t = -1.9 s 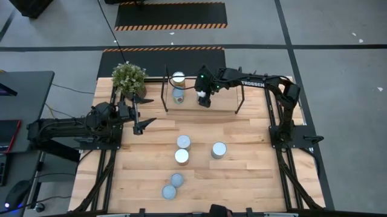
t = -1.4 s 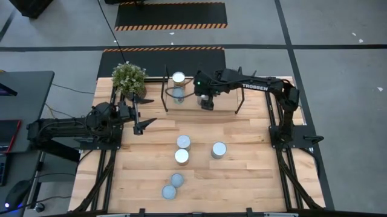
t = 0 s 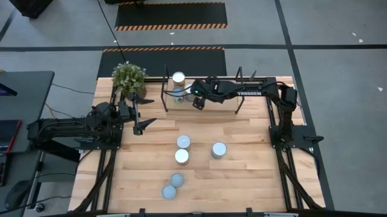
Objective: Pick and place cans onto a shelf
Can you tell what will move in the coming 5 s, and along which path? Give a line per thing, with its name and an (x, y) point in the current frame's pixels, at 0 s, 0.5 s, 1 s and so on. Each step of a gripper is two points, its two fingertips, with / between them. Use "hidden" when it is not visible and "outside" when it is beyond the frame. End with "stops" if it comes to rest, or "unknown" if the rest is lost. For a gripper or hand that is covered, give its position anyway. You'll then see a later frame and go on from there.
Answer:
can with dark label: (191, 92) (190, 91) (190, 88) (191, 85) stops
can with blue label: (218, 151) (218, 151) (218, 151) (218, 151) (218, 151) (218, 151) (218, 151) (218, 151) (220, 151) (220, 139) (216, 119)
robot's right gripper: (197, 97)/(205, 84) (190, 97)/(197, 83) (188, 89)/(196, 76) (187, 86)/(194, 73) (193, 87)/(199, 73) (191, 89)/(197, 75) (197, 122)/(201, 107) (207, 144)/(213, 130) (214, 152)/(222, 140) (221, 157)/(229, 145) (216, 147)/(222, 137)

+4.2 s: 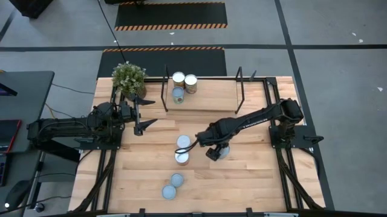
can with blue label: (221, 151) (218, 131) (215, 112) (211, 95) (206, 96) (205, 97) (205, 97) (206, 97) (201, 96) (197, 96) (194, 96)
robot's right gripper: (216, 154)/(225, 141) (221, 156)/(228, 146) (212, 130)/(218, 120) (208, 106)/(214, 96) (205, 103)/(211, 92) (203, 98)/(210, 87) (216, 96)/(221, 83) (216, 95)/(222, 83) (202, 100)/(208, 88) (207, 93)/(213, 81) (199, 92)/(204, 80)

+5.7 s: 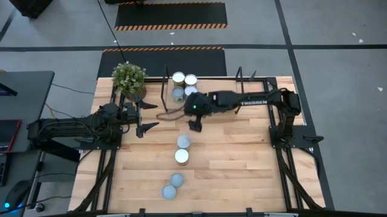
can with green label: (184, 143) (184, 143) (184, 143) (189, 143) (193, 145) (198, 146) (201, 144) (204, 124) (205, 106) (203, 97) (205, 91)
robot's left gripper: (158, 106)/(159, 122) (164, 113)/(165, 127) (170, 125)/(171, 138) (180, 127)/(181, 141) (192, 126)/(193, 141) (193, 127)/(194, 141) (187, 127)/(188, 142) (178, 125)/(179, 141) (167, 121)/(167, 137) stops
robot's right gripper: (188, 123)/(190, 109) (190, 140)/(190, 125) (195, 145)/(195, 130) (199, 148)/(200, 133) (208, 150)/(209, 136) (201, 153)/(201, 139) (200, 151)/(200, 138) (201, 132)/(203, 119) (204, 105)/(208, 93) (202, 99)/(206, 87) (207, 92)/(211, 82)

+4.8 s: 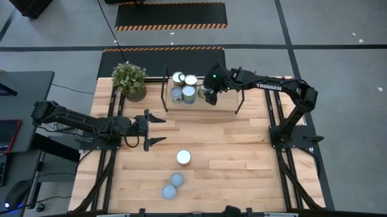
robot's left gripper: (166, 121)/(167, 137) (166, 122)/(167, 137) (166, 122)/(167, 137) (166, 122)/(167, 137) (166, 124)/(166, 139) (168, 129)/(169, 144) (175, 134)/(177, 147) (177, 142)/(178, 156) (174, 144)/(176, 158) (175, 141)/(177, 155) (174, 143)/(176, 158)
robot's right gripper: (204, 94)/(209, 83) (207, 92)/(212, 81) (213, 96)/(218, 83) (211, 85)/(217, 72) (214, 103)/(220, 90) (197, 143)/(197, 127) (195, 157)/(194, 141) (190, 147)/(191, 131) (198, 158)/(198, 142) (192, 163)/(192, 147) (195, 156)/(195, 140)

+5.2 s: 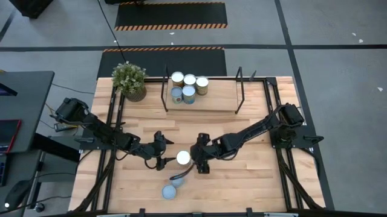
can with orange label: (184, 159) (186, 157) (187, 156) (195, 132) (201, 110) (205, 97) (205, 96) (205, 96) (204, 95) stops
robot's left gripper: (174, 144)/(176, 159) (177, 147)/(179, 162) (180, 149)/(182, 163) (180, 148)/(182, 163) (180, 146)/(182, 161) stops
robot's right gripper: (194, 163)/(195, 148) (187, 165)/(190, 150) (185, 162)/(187, 148) (192, 147)/(193, 134) (200, 114)/(203, 101) (202, 103)/(205, 91) (203, 102)/(206, 89) (209, 101)/(213, 87) (214, 94)/(219, 81) (209, 89)/(214, 76) (211, 82)/(217, 69)

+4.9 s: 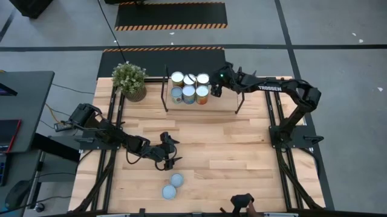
can with grey lid: (177, 180) (177, 180) (177, 180) (177, 180) (177, 180) (177, 180) (183, 171) (187, 164) (189, 158) (192, 154) (193, 153)
can with grey lid: (169, 192) (169, 192) (169, 192) (169, 192) (169, 192) (170, 192) (183, 184) (190, 178) (193, 172) (200, 164) (206, 157)
robot's left gripper: (180, 143)/(182, 157) (179, 146)/(181, 161) (165, 159)/(164, 173) (152, 173)/(152, 187) (156, 186)/(155, 201) (162, 201)/outside (179, 181)/(180, 197) (190, 162)/(194, 177) (195, 159)/(198, 175) (200, 162)/(202, 175) (212, 139)/(215, 151)
robot's right gripper: (211, 83)/(216, 70) (214, 84)/(220, 70) (213, 106)/(217, 92) (202, 133)/(204, 118) (196, 164)/(195, 146) (197, 177)/(196, 159) (198, 179)/(197, 161) (202, 180)/(201, 162) (209, 175)/(209, 158) (214, 173)/(216, 156) (225, 164)/(228, 148)

